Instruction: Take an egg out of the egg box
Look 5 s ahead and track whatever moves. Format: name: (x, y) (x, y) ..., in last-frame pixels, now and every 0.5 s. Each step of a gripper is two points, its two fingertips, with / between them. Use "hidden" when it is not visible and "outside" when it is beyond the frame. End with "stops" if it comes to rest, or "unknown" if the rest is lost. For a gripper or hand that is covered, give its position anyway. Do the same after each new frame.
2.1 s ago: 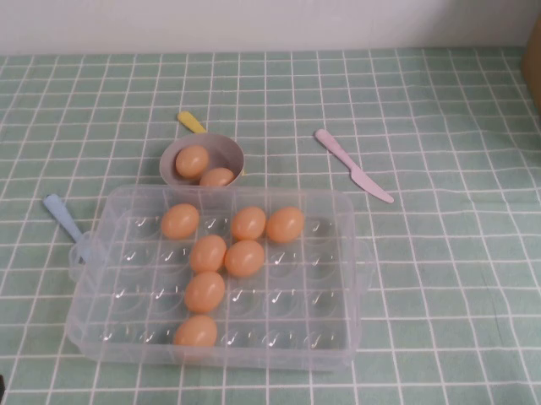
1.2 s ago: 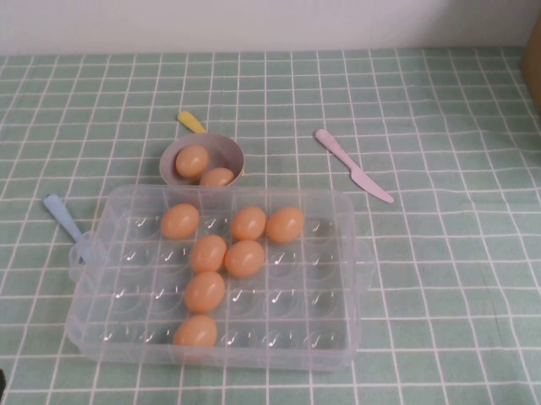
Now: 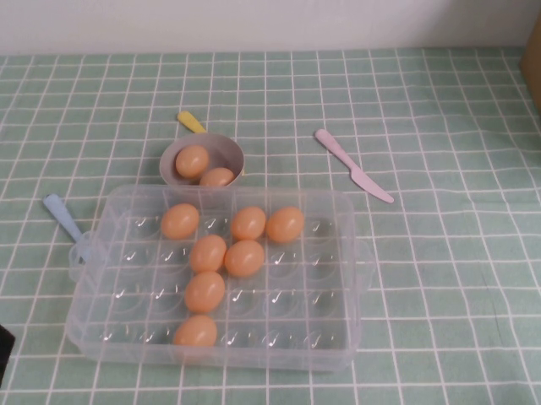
robot's left gripper: outside (41, 309)/(41, 309) (124, 236)/(124, 236) (171, 238)/(171, 238) (171, 221)/(199, 239) (165, 208)/(194, 229) (166, 212)/(195, 232) (162, 209)/(191, 229) (167, 215)/(195, 235) (167, 208)/(195, 227) (169, 214)/(197, 233)

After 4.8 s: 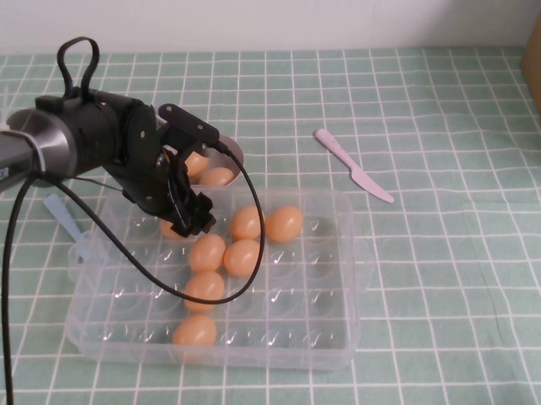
brown egg: (178, 223) (178, 221) (175, 220) (168, 196) (196, 112) (211, 133) (215, 144) (216, 149) stops
robot's left gripper: (168, 208)/(196, 227) (170, 214)/(196, 232) (171, 214)/(192, 229) (157, 202)/(181, 216) (197, 100)/(222, 111) (212, 132)/(234, 144) (210, 143)/(230, 154) (209, 141)/(232, 153) (206, 130)/(233, 144) (203, 99)/(211, 104) (142, 173)/(142, 173)

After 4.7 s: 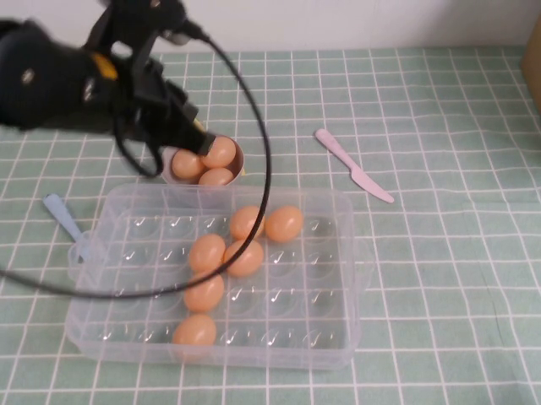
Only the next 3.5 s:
robot's left gripper: (186, 115)/(187, 116) (123, 220)/(123, 220) (69, 269)/(69, 269) (33, 245)/(33, 245) outside outside outside outside

